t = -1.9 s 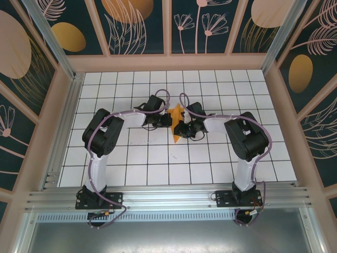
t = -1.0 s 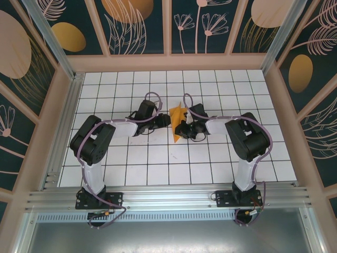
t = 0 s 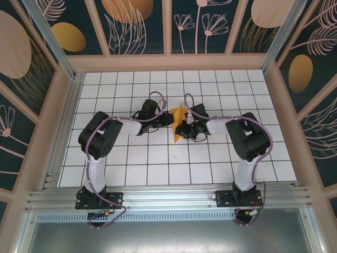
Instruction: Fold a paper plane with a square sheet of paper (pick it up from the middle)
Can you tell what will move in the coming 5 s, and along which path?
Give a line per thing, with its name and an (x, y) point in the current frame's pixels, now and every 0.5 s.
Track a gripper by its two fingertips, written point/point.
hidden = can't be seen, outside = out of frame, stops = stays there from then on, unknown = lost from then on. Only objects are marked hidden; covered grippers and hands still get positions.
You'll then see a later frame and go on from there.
robot's left gripper: (174, 119)/(174, 119) (173, 121)/(174, 121) (173, 122)/(174, 121) (174, 121)/(176, 121) (174, 123)/(175, 123) (174, 123)/(175, 123) (174, 123)/(174, 123) (174, 123)/(174, 122) (169, 126)/(170, 126) (176, 131)/(176, 131) (176, 133)/(177, 133)
robot's right gripper: (176, 134)/(177, 135) (176, 134)/(177, 135) (176, 134)/(177, 135) (176, 134)/(177, 135) (176, 134)/(177, 135) (176, 133)/(178, 134) (181, 119)/(182, 120) (178, 126)/(179, 127) stops

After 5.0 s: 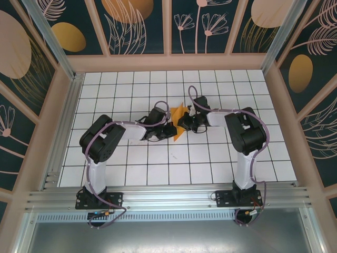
robot's right gripper: (178, 126)/(178, 126) (179, 121)/(180, 121) (182, 114)/(183, 115) (182, 112)/(184, 112) (174, 120)/(175, 120) (175, 115)/(176, 116) (177, 107)/(178, 108) (185, 95)/(186, 96) (179, 111)/(182, 112) (174, 118)/(175, 119) (174, 118)/(175, 119)

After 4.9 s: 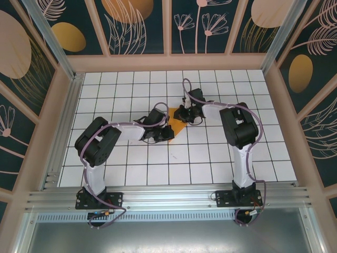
orange folded paper: (176, 122) (173, 126) (172, 128) (172, 128) (172, 128) (172, 128) (174, 127) (176, 124) (188, 122) (196, 119) (196, 117)
robot's left gripper: (173, 137)/(173, 137) (167, 146)/(168, 146) (157, 131)/(162, 129) (161, 132)/(165, 130) (162, 132)/(162, 132) (163, 133)/(163, 133) (166, 128)/(166, 128) (168, 125)/(168, 125) (161, 126)/(165, 123) (142, 121)/(149, 117) (120, 114)/(126, 108)
robot's right gripper: (174, 118)/(175, 119) (172, 119)/(174, 119) (174, 109)/(182, 113) (172, 119)/(177, 121) (173, 121)/(178, 123) (171, 121)/(177, 124) (174, 121)/(180, 125) (173, 117)/(176, 121) (181, 120)/(182, 120) (210, 106)/(210, 106) (199, 117)/(200, 116)

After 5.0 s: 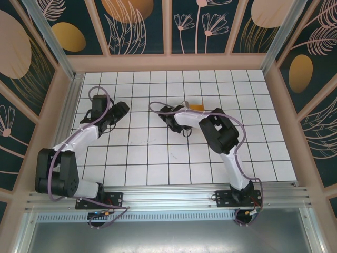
orange folded paper: (196, 117) (182, 124) (173, 129) (169, 129) (167, 130) (167, 129) (166, 125) (165, 119) (164, 115) (164, 115) (163, 122)
robot's left gripper: (120, 114)/(127, 108) (112, 107)/(119, 101) (108, 100)/(115, 93) (112, 116)/(121, 108) (121, 123)/(129, 115) (127, 127)/(137, 118) (141, 137)/(150, 129) (151, 133)/(156, 126) (156, 124)/(157, 120) (157, 122)/(157, 121) (156, 127)/(156, 127)
robot's right gripper: (199, 117)/(200, 116) (174, 128)/(176, 126) (142, 137)/(151, 132) (170, 116)/(179, 116) (169, 122)/(176, 121) (169, 121)/(170, 121) (169, 120)/(170, 120) (171, 111)/(171, 111) (170, 106)/(170, 106) (170, 107)/(170, 108) (175, 113)/(179, 117)

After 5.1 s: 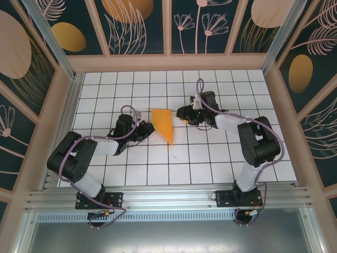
orange folded paper: (163, 124) (163, 126) (167, 128) (168, 129) (170, 130) (171, 130) (173, 130) (172, 130) (174, 129) stops
robot's left gripper: (156, 128)/(156, 128) (154, 131)/(155, 131) (159, 130)/(159, 130) (161, 133)/(161, 133) (162, 133)/(163, 133) (165, 131)/(165, 131) (167, 129)/(169, 129) (168, 131)/(170, 130) (172, 128)/(174, 126) stops
robot's right gripper: (175, 115)/(180, 118) (168, 130)/(170, 131) (170, 133)/(172, 133) (173, 134)/(174, 134) (174, 135)/(175, 135) (174, 135)/(176, 135) stops

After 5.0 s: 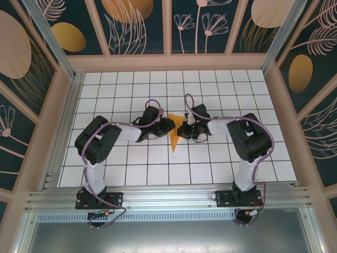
robot's left gripper: (173, 128)/(175, 126) (173, 129)/(177, 125) (174, 128)/(175, 127) (175, 127)/(175, 127) (175, 128)/(175, 128) (171, 131)/(173, 129) (172, 139)/(176, 138) (172, 140)/(175, 139) (173, 140)/(178, 139) (173, 135)/(176, 134) (175, 138)/(177, 137)
robot's right gripper: (177, 135)/(177, 135) (177, 135)/(177, 135) (179, 128)/(181, 129) (177, 125)/(180, 127) (177, 126)/(178, 127) (179, 126)/(179, 126) (181, 127)/(181, 127) (182, 126)/(182, 127) stops

